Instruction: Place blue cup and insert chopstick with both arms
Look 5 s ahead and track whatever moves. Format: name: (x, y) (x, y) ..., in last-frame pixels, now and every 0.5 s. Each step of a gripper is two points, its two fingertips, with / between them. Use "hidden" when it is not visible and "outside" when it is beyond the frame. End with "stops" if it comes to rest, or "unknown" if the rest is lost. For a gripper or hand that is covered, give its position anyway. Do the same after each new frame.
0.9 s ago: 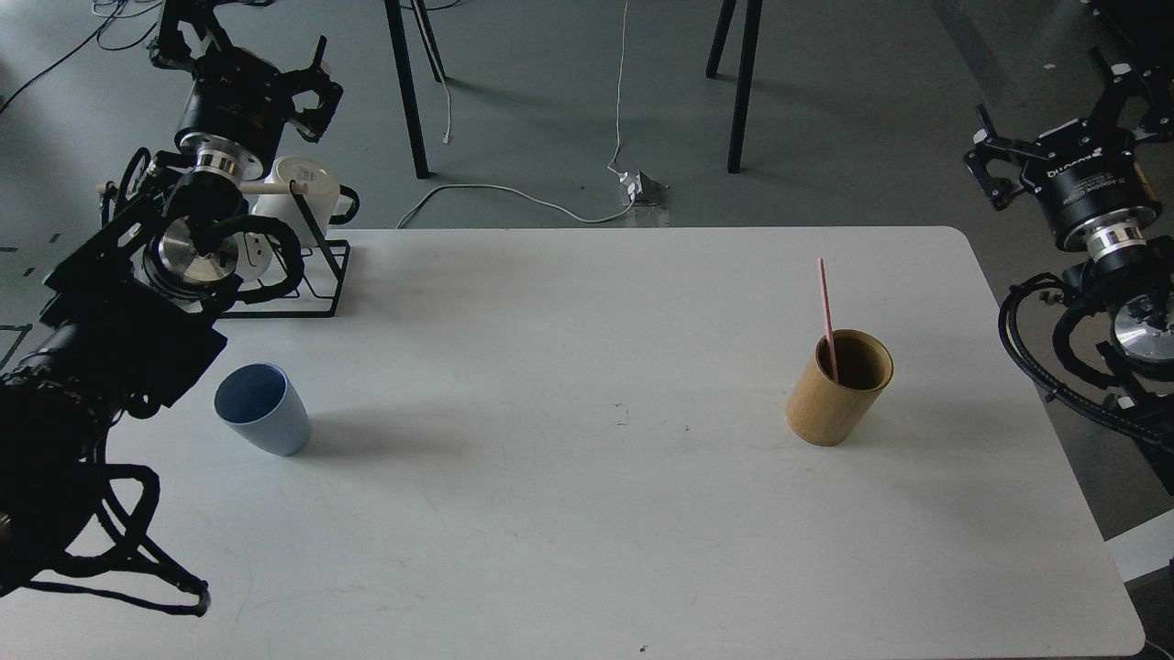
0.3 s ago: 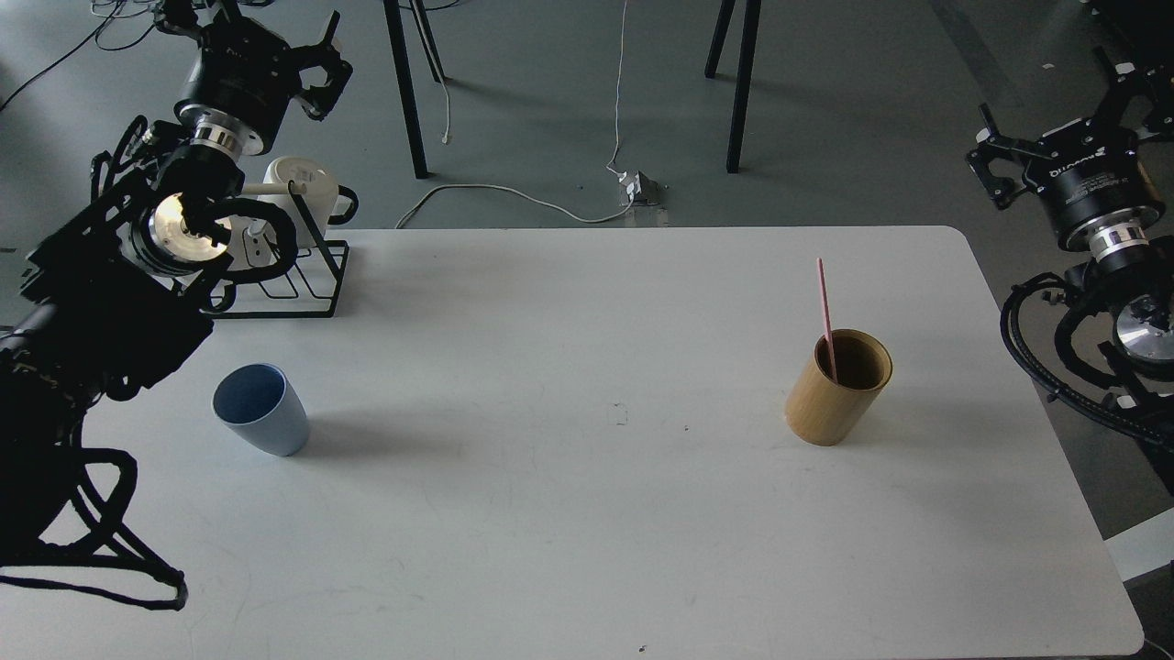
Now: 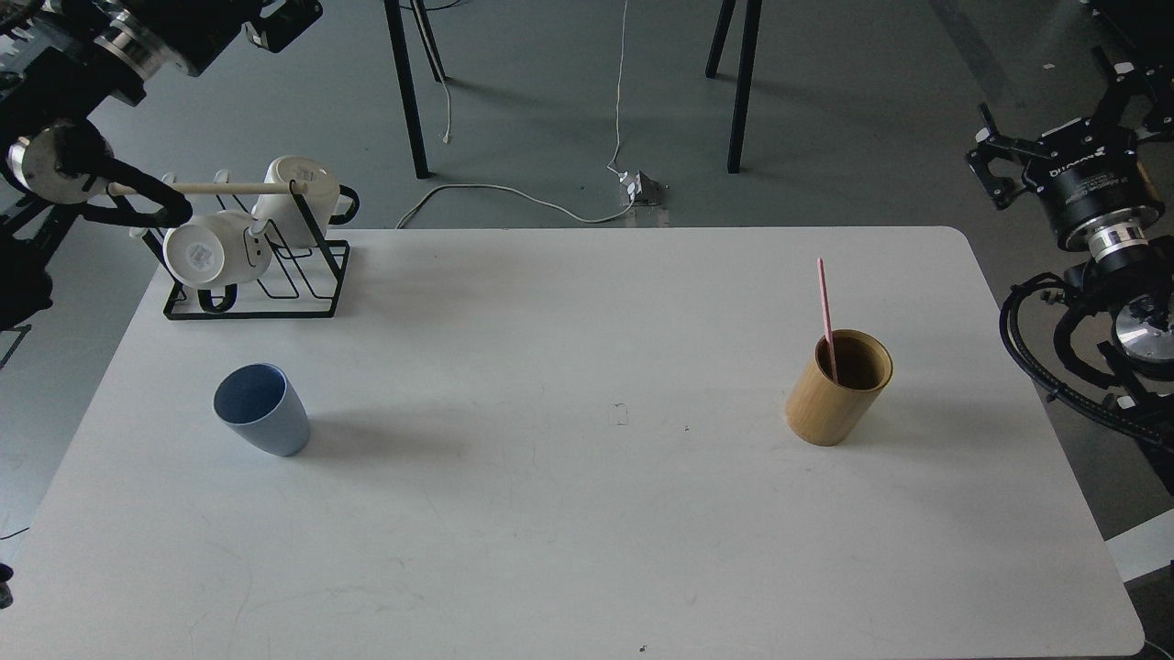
blue cup: (262, 409) (262, 409) (262, 409) (269, 413) (280, 392) (456, 341) (589, 387) (608, 415) (595, 429) stops
robot's left gripper: outside (323, 154)/(280, 163) (242, 347)/(199, 321) (227, 376)/(218, 371) (244, 365)/(243, 364) (525, 298)/(524, 296) (645, 355)/(644, 352) (586, 382)/(582, 376) (584, 392)/(572, 369) (622, 148)/(577, 166) outside
robot's right gripper: (1097, 51)/(993, 101) (1088, 52)/(985, 102) (1102, 46)/(998, 95) (1105, 43)/(1000, 93) (1124, 40)/(1018, 91) outside/(1075, 53) outside/(1125, 26) outside/(1133, 22) outside/(1127, 25) outside/(1128, 18) (1017, 60)/(1031, 126)

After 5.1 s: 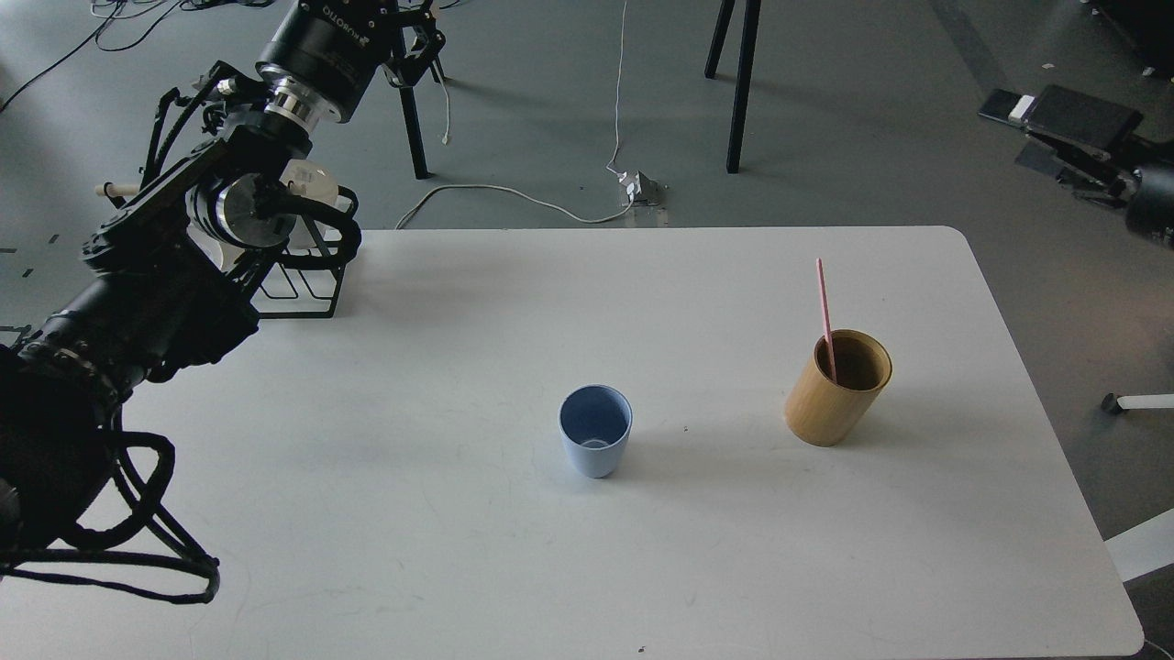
pink chopstick: (829, 337) (829, 337) (829, 337) (829, 337) (853, 319) (835, 106) (599, 257) (585, 341) (596, 359) (580, 378) (578, 379)
robot's left gripper: outside outside outside/(379, 6) outside/(378, 6) outside outside outside outside stops
robot's right gripper: (994, 96)/(1028, 142) (859, 259)/(912, 257) (815, 299)/(852, 290) (813, 310)/(819, 308) (856, 281)/(856, 281) (809, 71)/(809, 70) (587, 230)/(587, 230) (574, 303)/(574, 303) (580, 331)/(593, 324) (580, 294)/(636, 275) outside

